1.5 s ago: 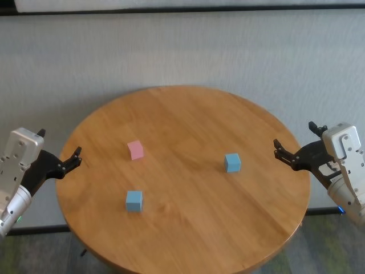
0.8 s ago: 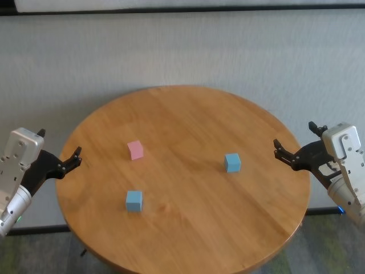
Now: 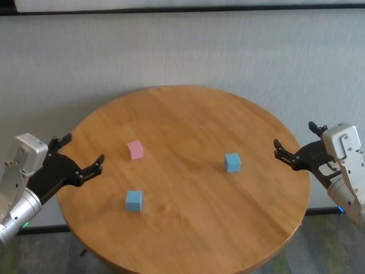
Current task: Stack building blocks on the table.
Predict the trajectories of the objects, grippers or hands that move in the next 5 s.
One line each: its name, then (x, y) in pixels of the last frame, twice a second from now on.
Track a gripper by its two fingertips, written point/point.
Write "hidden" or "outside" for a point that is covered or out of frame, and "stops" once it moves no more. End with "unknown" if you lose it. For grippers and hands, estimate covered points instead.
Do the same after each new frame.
blue block: (134, 201) (134, 201) (134, 201) (134, 201) (134, 201) (134, 201) (134, 201) (136, 200) (139, 208) stops
robot's left gripper: (72, 135)/(101, 155) (98, 150)/(124, 174) (114, 169)/(137, 195) (121, 177)/(143, 203) (119, 178)/(141, 203) (118, 179)/(140, 202) (126, 184)/(148, 207) (130, 189)/(150, 212) (129, 190)/(150, 213) (129, 191)/(150, 213) (130, 194)/(149, 214)

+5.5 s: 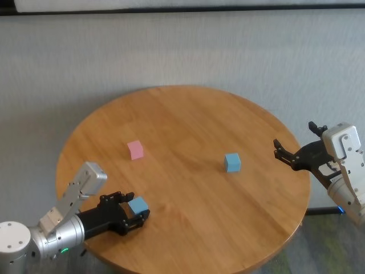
blue block: (139, 208) (134, 201) (153, 185) (176, 180) (182, 179) (187, 178) (185, 181) stops
robot's left gripper: (132, 196)/(146, 210) (136, 191)/(145, 200) (154, 176)/(163, 186) (175, 173)/(183, 183) (183, 171)/(191, 180) (186, 171)/(194, 180) (184, 168)/(194, 180) (156, 157)/(174, 174) (106, 158)/(130, 180) (92, 163)/(117, 185) (93, 163)/(118, 185)
robot's right gripper: (274, 143)/(306, 127) (274, 143)/(306, 127) (274, 143)/(306, 127) (274, 143)/(306, 127) (274, 143)/(306, 127) (274, 143)/(306, 127) (274, 143)/(306, 127) (274, 143)/(306, 127) (274, 143)/(305, 127) (259, 153)/(289, 137) (234, 170)/(264, 157)

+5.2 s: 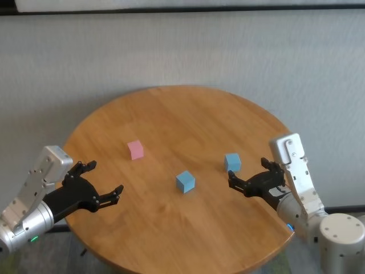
blue block: (232, 163) (232, 163) (232, 163) (232, 163) (232, 163) (232, 163) (233, 162) (230, 160) (211, 160) (190, 161) (188, 167)
robot's right gripper: (230, 173)/(260, 161) (225, 172)/(255, 162) (218, 166)/(248, 156) (215, 163)/(245, 154) (214, 163)/(243, 154) (217, 163)/(242, 156) (222, 162)/(237, 158) (219, 160)/(230, 157) (198, 157)/(209, 153) (181, 163)/(192, 158) (177, 171)/(187, 166)

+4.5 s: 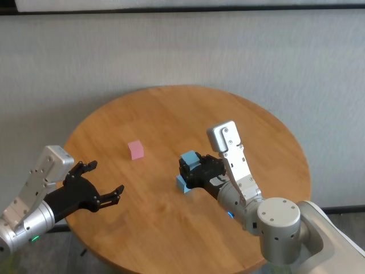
blue block: (190, 161) (188, 167) (186, 172) stops
robot's right gripper: (181, 163)/(192, 158) (177, 171)/(187, 166) (176, 175)/(187, 169) (177, 175)/(187, 169) (175, 175)/(186, 169) (174, 174)/(184, 168) (174, 173)/(184, 167) (174, 172)/(186, 166) (171, 171)/(191, 160) (186, 152)/(215, 140) (217, 138)/(247, 126)

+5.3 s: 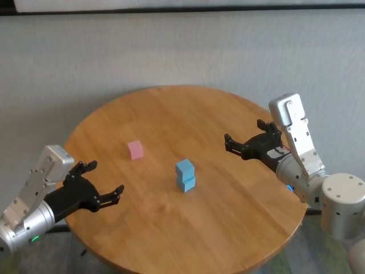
robot's left gripper: (96, 162)/(121, 184) (107, 160)/(132, 180) (108, 151)/(133, 168) (107, 143)/(131, 159) (114, 144)/(138, 159) (117, 146)/(141, 161) (118, 147)/(142, 161) (119, 145)/(144, 159) (120, 144)/(144, 158) (122, 143)/(146, 157) (123, 143)/(147, 157)

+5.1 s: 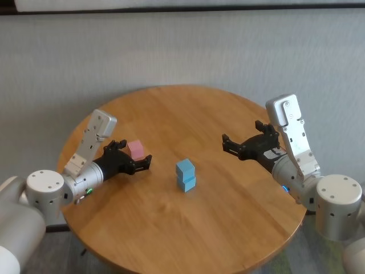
pink block: (135, 150) (135, 150) (135, 150) (135, 150) (135, 150) (135, 148) (135, 146) (136, 142) (138, 139) (142, 137) (157, 140)
robot's left gripper: (123, 143)/(147, 156) (123, 142)/(147, 156) (123, 142)/(146, 156) (123, 142)/(146, 155) (125, 143)/(143, 153) (126, 144)/(138, 151) (124, 144)/(134, 149) (117, 139)/(127, 145) (115, 132)/(125, 138) (130, 135)/(140, 143) (147, 139)/(156, 149)

